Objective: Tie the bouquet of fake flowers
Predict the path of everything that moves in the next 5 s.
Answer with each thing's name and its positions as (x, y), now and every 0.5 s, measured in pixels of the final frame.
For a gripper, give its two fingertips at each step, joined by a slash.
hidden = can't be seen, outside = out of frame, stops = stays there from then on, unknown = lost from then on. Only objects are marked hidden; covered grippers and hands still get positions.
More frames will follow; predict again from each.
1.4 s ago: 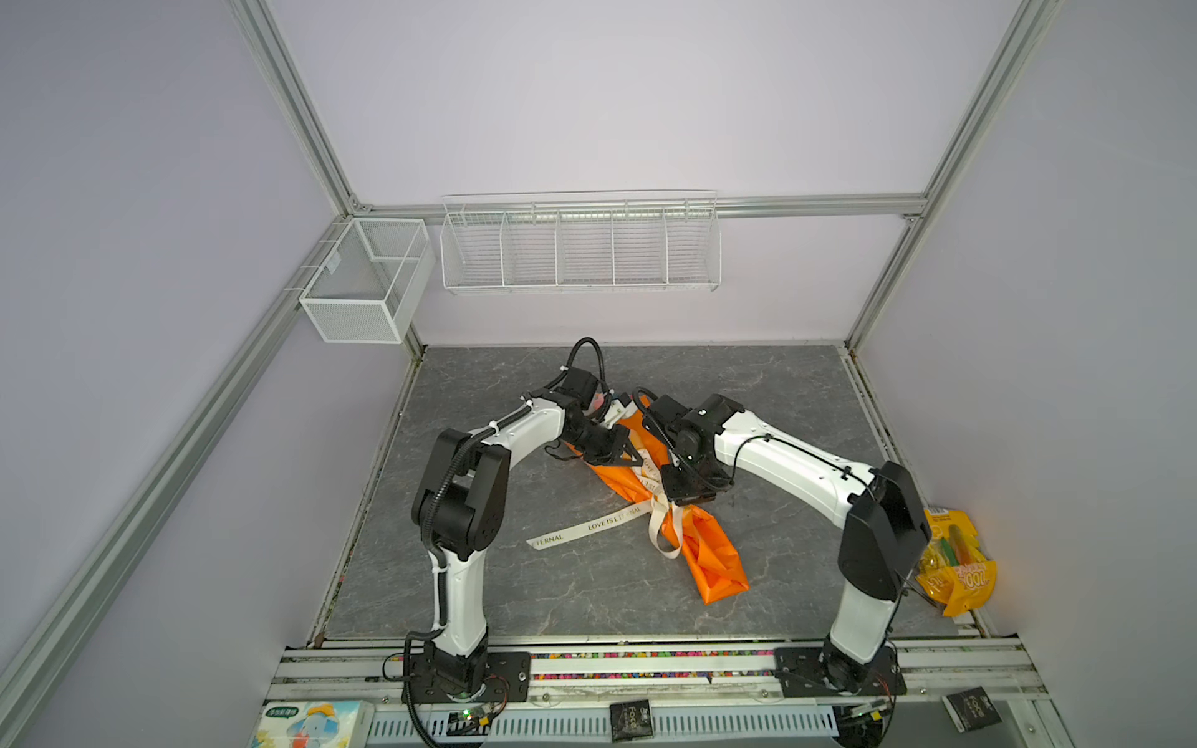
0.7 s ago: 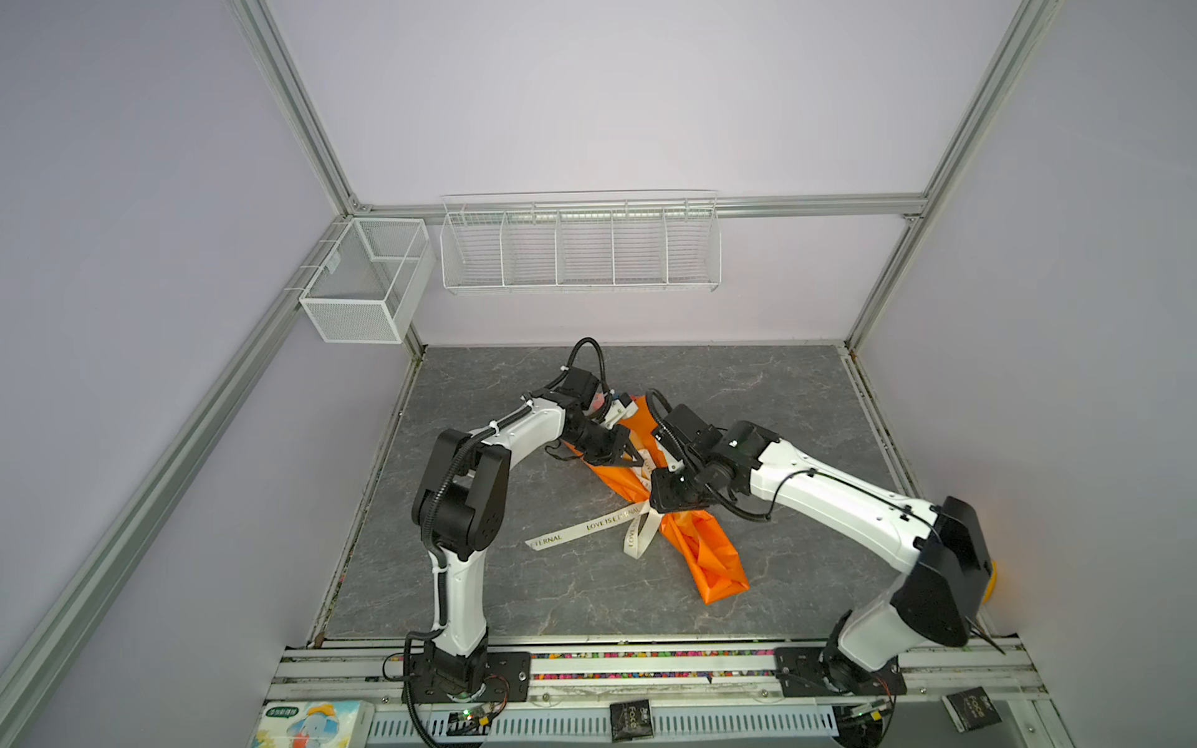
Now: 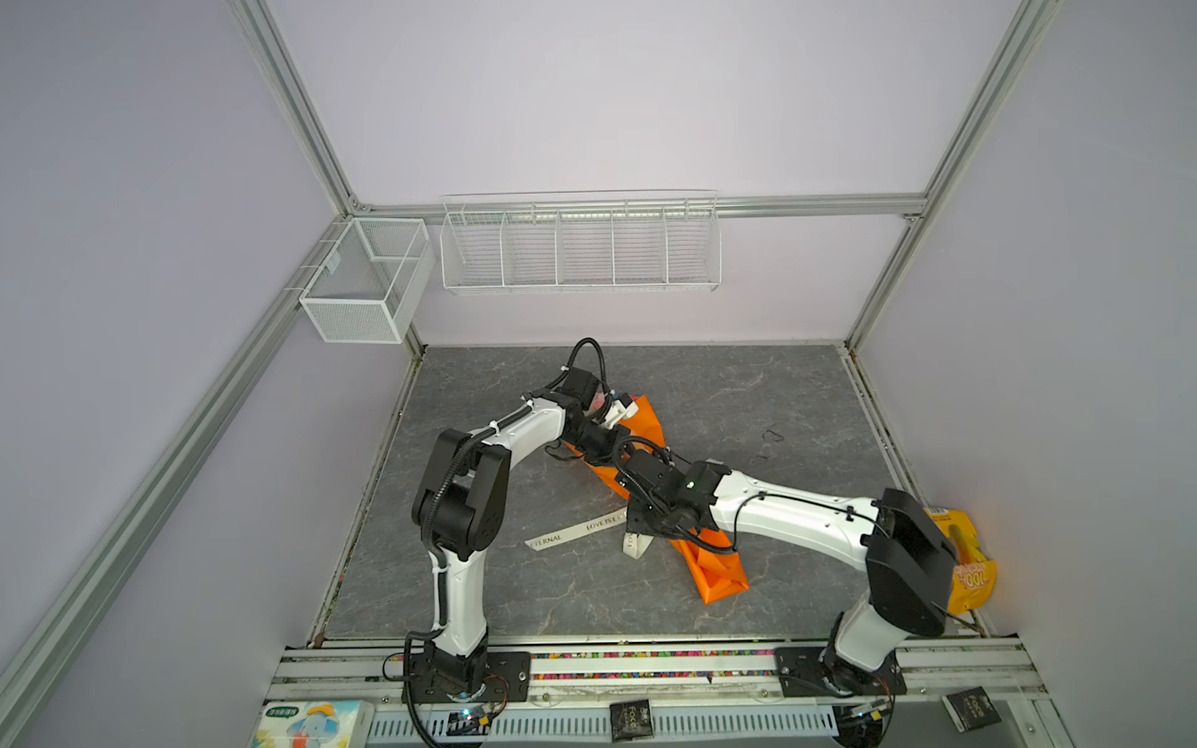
orange-wrapped flower bouquet: (653, 486) (656, 492) (659, 498) (659, 498) (654, 490) (652, 483) (650, 478) (634, 482) (603, 487) stops
cream printed ribbon: (627, 512) (629, 513) (632, 514) (637, 513) (643, 508) (650, 503) (658, 496) (640, 497) (596, 501) stops
left gripper: (641, 458)/(638, 464) (640, 462)/(636, 467) (639, 465)/(635, 471) (633, 471)/(629, 476) (622, 479)/(618, 485) (614, 476)/(610, 481) (608, 465)/(604, 470) (590, 446)/(586, 453) (584, 423)/(580, 431) (594, 456)/(591, 463) (598, 477)/(595, 484)
right gripper: (628, 527)/(638, 533) (644, 524)/(653, 529) (660, 520)/(668, 526) (678, 515)/(685, 521) (699, 506)/(706, 515) (715, 498)/(722, 507) (728, 489)/(734, 498) (708, 495)/(714, 503) (650, 510)/(656, 517) (638, 515)/(643, 523) (645, 520)/(652, 528)

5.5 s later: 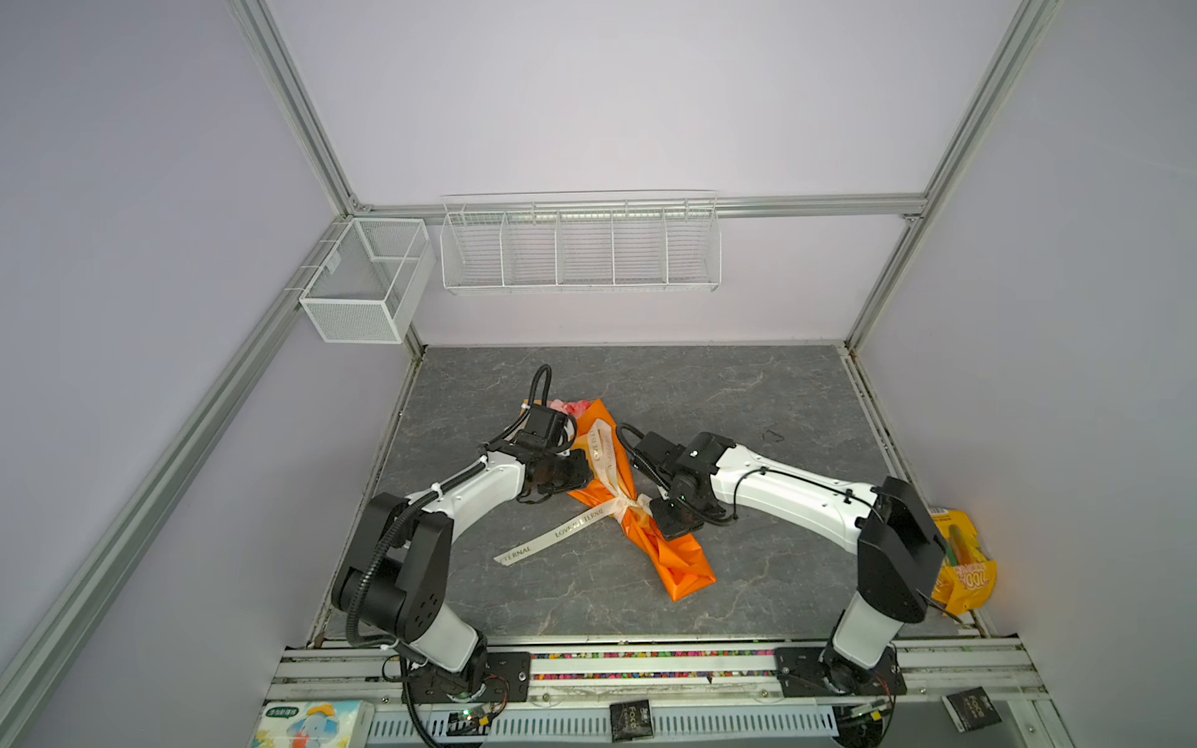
left gripper: (593, 473)/(589, 481) (598, 471)/(595, 481) (592, 475)/(588, 484) (582, 446)/(579, 457) (572, 412)/(569, 425) (572, 465)/(567, 480) (573, 462)/(568, 476) (573, 459)/(569, 471) (576, 464)/(572, 476) (584, 465)/(580, 479) (592, 465)/(587, 481)
right gripper: (658, 527)/(666, 537) (653, 529)/(660, 539) (661, 529)/(669, 539) (642, 529)/(650, 539) (620, 529)/(627, 539) (644, 512)/(650, 519) (661, 503)/(671, 514) (657, 508)/(669, 519) (646, 517)/(655, 526) stops

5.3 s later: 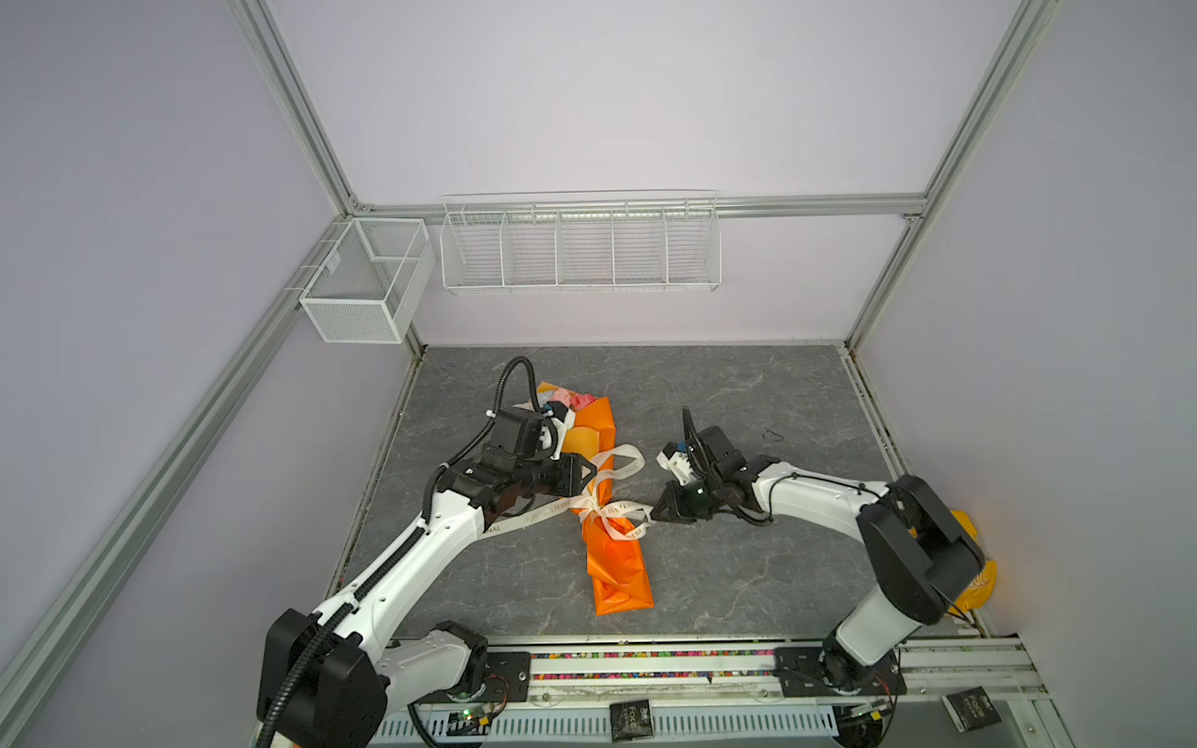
left gripper: (597, 466)/(591, 482) (585, 462)/(578, 479) (626, 481)/(616, 495) (669, 516)/(654, 529) (672, 525)/(654, 536) (668, 517)/(649, 527) (640, 521)/(626, 527) (623, 527)/(612, 530) (622, 535)/(611, 538) stops
right gripper: (651, 512)/(656, 520) (595, 531)/(604, 539) (664, 511)/(671, 519) (712, 497)/(718, 504) (714, 494)/(720, 501) (696, 495)/(703, 503) (656, 501)/(664, 509) (631, 509)/(638, 516) (630, 517)/(637, 522) (632, 507)/(639, 513) (634, 507)/(641, 512)

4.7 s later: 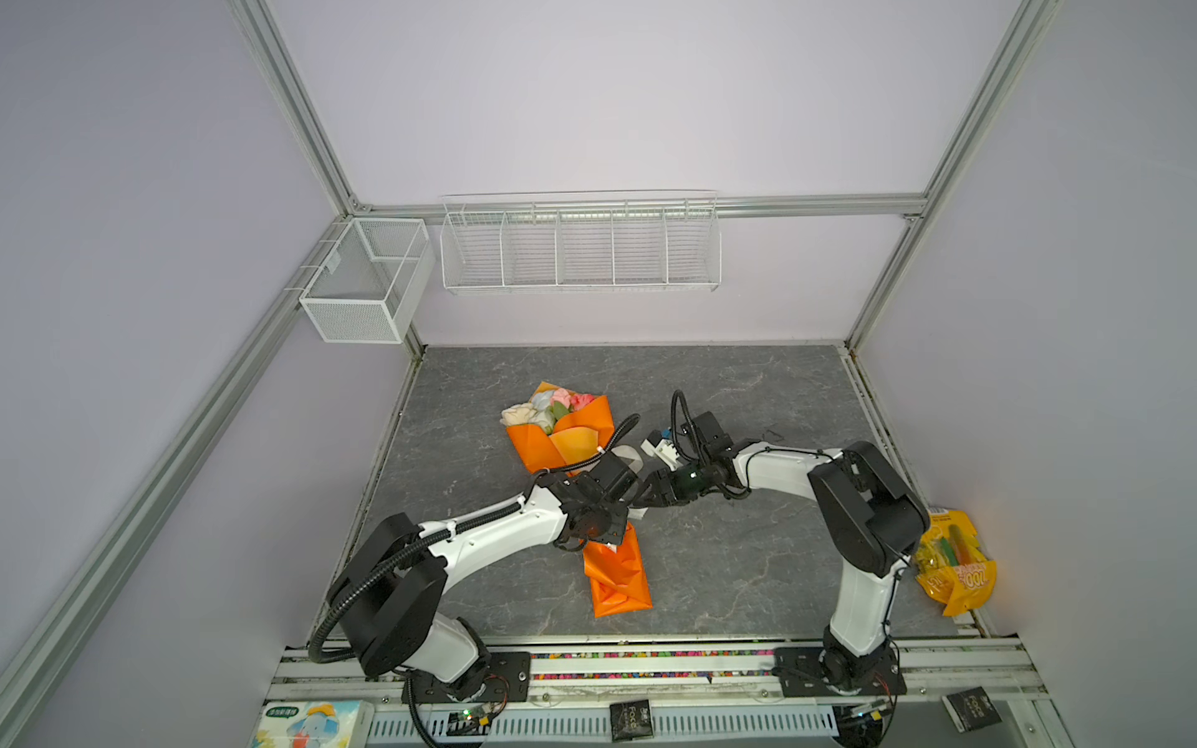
cream printed ribbon: (591, 503) (591, 503) (600, 506) (610, 513) (615, 519) stops
left gripper: (619, 542)/(610, 542) (619, 542)/(610, 542) (616, 544)/(607, 544) (615, 544)/(606, 544) (627, 523)/(615, 543) (624, 557)/(601, 577) (587, 508)/(576, 528) (600, 505)/(591, 517) (606, 514)/(601, 522) (608, 511)/(601, 519) (607, 490)/(598, 503)
right gripper: (628, 501)/(636, 507) (638, 511)/(644, 516) (674, 520)/(680, 525) (711, 537)/(717, 544) (688, 505)/(695, 514) (648, 499)/(658, 508) (634, 515)/(643, 522) (619, 519)/(629, 527) stops

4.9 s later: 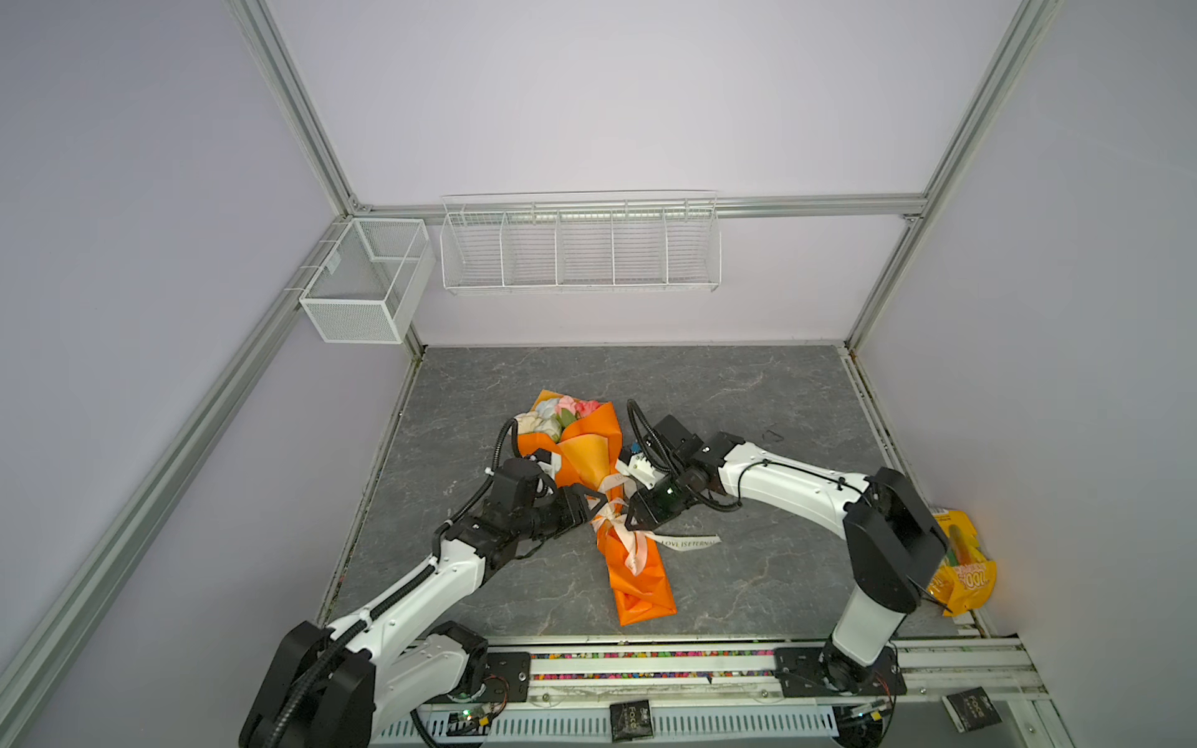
orange-wrapped flower bouquet: (597, 496) (598, 496) (613, 498) (621, 499) (621, 499) (627, 503) (631, 507) (629, 511) (625, 511) (619, 500) (619, 489)
cream printed ribbon: (619, 520) (614, 520) (627, 519) (634, 518) (634, 518) (639, 519) (643, 522) (645, 529) (643, 531) (633, 524) (630, 517)
left gripper: (608, 497)/(598, 511) (605, 460)/(595, 473) (599, 469)/(591, 479) (597, 477)/(589, 486) (598, 478)/(590, 487) (597, 481)/(590, 490) (598, 484)/(590, 493) (591, 485)/(581, 499) (583, 489)/(572, 505) (574, 489)/(564, 504) (575, 472)/(565, 485)
right gripper: (625, 524)/(632, 529) (632, 519)/(640, 526) (649, 517)/(656, 524) (660, 517)/(667, 526) (655, 527)/(664, 535) (656, 528)/(666, 537) (657, 525)/(666, 535) (653, 527)/(663, 535) (657, 530)/(666, 537) (669, 536)/(678, 543) (672, 535)/(682, 542)

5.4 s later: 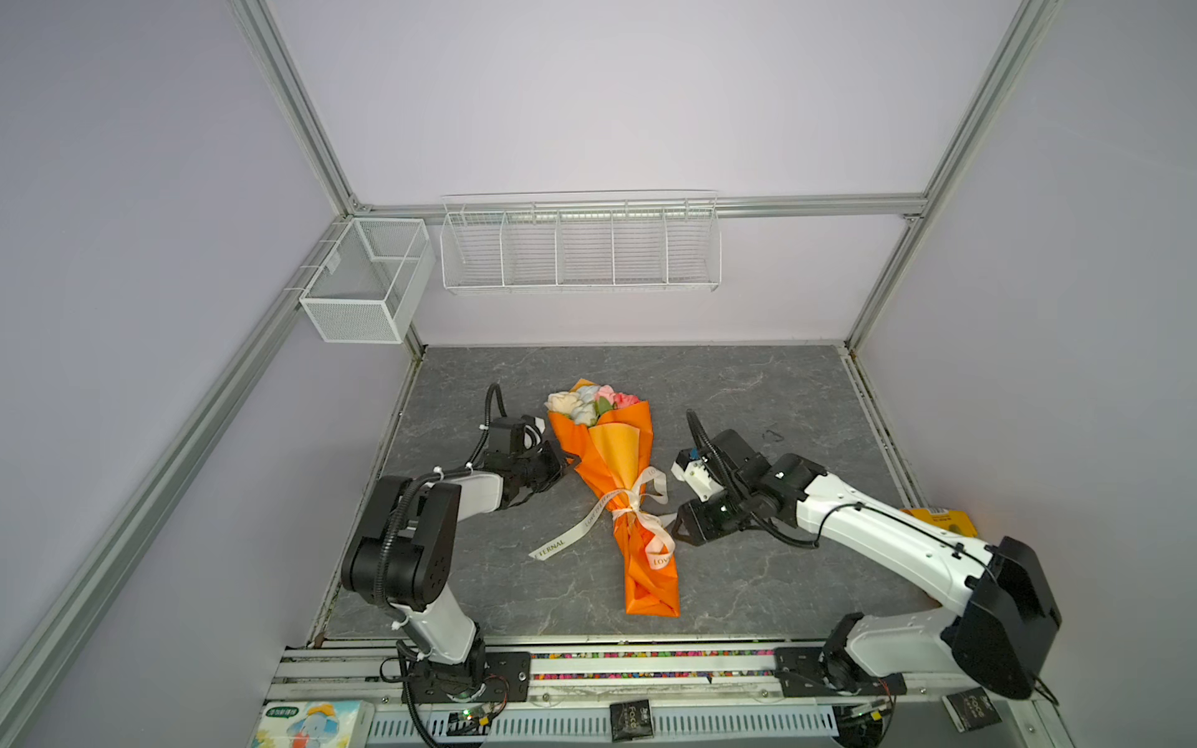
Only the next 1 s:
left gripper: (578, 458)/(567, 469) (588, 427)/(579, 441) (572, 424)/(569, 443)
right gripper: (673, 533)/(683, 540) (707, 493)/(714, 505) (744, 462)/(744, 481)

